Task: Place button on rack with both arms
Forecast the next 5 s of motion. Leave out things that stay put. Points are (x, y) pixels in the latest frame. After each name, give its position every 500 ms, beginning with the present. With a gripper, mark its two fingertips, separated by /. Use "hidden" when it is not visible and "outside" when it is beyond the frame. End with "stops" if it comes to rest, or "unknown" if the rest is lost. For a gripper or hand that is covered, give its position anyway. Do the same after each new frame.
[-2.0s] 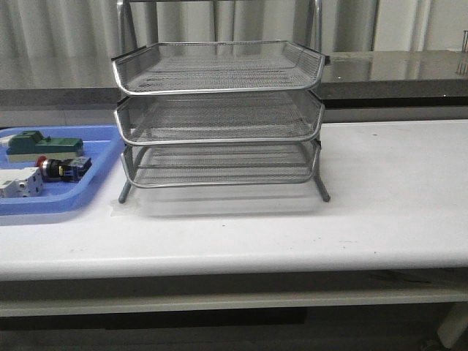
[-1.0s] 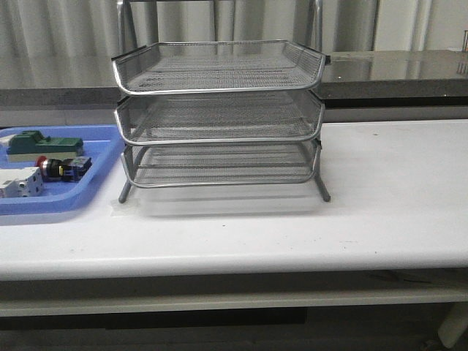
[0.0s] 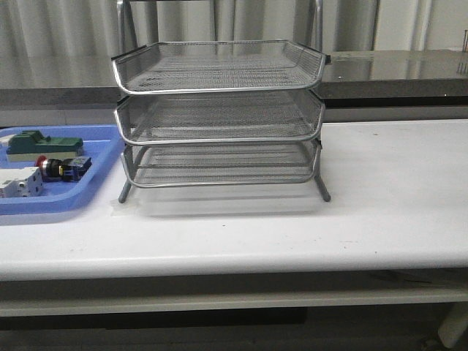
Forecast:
silver mesh tray: (219, 117) (219, 117) (219, 117) (219, 117) (219, 117) (219, 117) (218, 116) (217, 120) (216, 132) (215, 141) (215, 142)
robot's right gripper: outside outside (450, 99)/outside (351, 91)/(376, 114) (309, 107)/(328, 130) (294, 117)/(311, 139) (290, 131)/(297, 142) (288, 138)/(296, 148) (304, 167)/(313, 179) (313, 181)/(322, 194) (307, 158)/(339, 193)

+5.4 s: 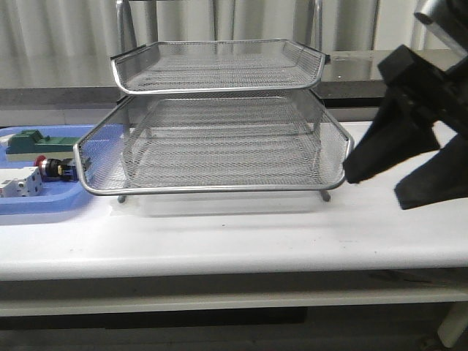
robot's left gripper: outside outside outside outside outside outside outside outside outside outside/(16, 70) (35, 107)/(45, 118)
robot's right gripper: (356, 174)/(399, 200) outside outside outside stops

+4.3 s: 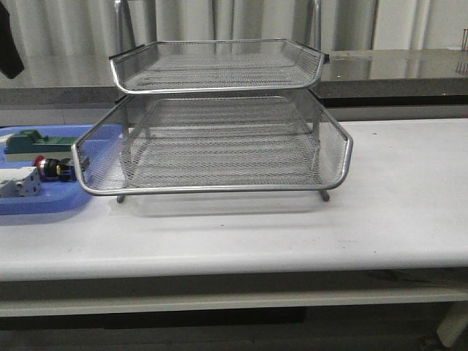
red push button switch: (64, 168) (64, 168) (64, 168) (64, 168) (62, 168) (62, 168) (61, 168) (61, 136) (56, 102) (30, 45) hidden
robot's left gripper: outside/(9, 69) (22, 88)/(37, 99) (57, 131)/(65, 143) (61, 159)/(68, 176) (64, 157)/(71, 175) (67, 167)/(73, 185) (69, 175)/(73, 185) (69, 168)/(72, 178) (68, 102)/(74, 111) (37, 44)/(47, 51) outside

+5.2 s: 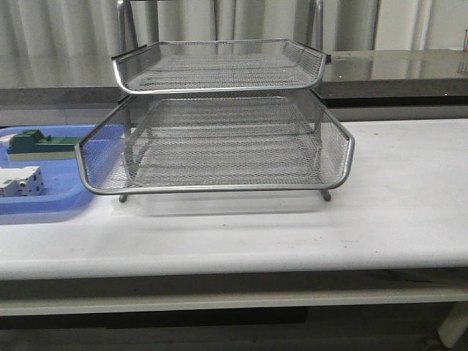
red push button switch: hidden (136, 14) (203, 131) (206, 151) stops
robot's left gripper: outside (165, 22)/(172, 29) (225, 135)/(233, 145) (226, 134)/(238, 151) (228, 83)/(244, 96) outside outside outside outside outside outside

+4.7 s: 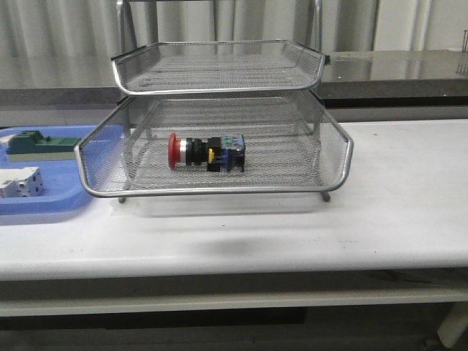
red push button switch: (207, 152) (207, 152) (207, 152) (207, 152) (207, 152) (208, 149) (211, 133) (214, 117) stops
silver mesh tray: (214, 143) (214, 143) (214, 143) (214, 143) (214, 143) (215, 141) (217, 129) (219, 117) stops
robot's right gripper: outside outside outside (456, 166)/(456, 166) (288, 235)/(288, 235) (233, 238)/(233, 238) (242, 197)/(242, 197) (257, 161)/(257, 161) (266, 151)/(266, 151) (329, 99)/(329, 99) outside

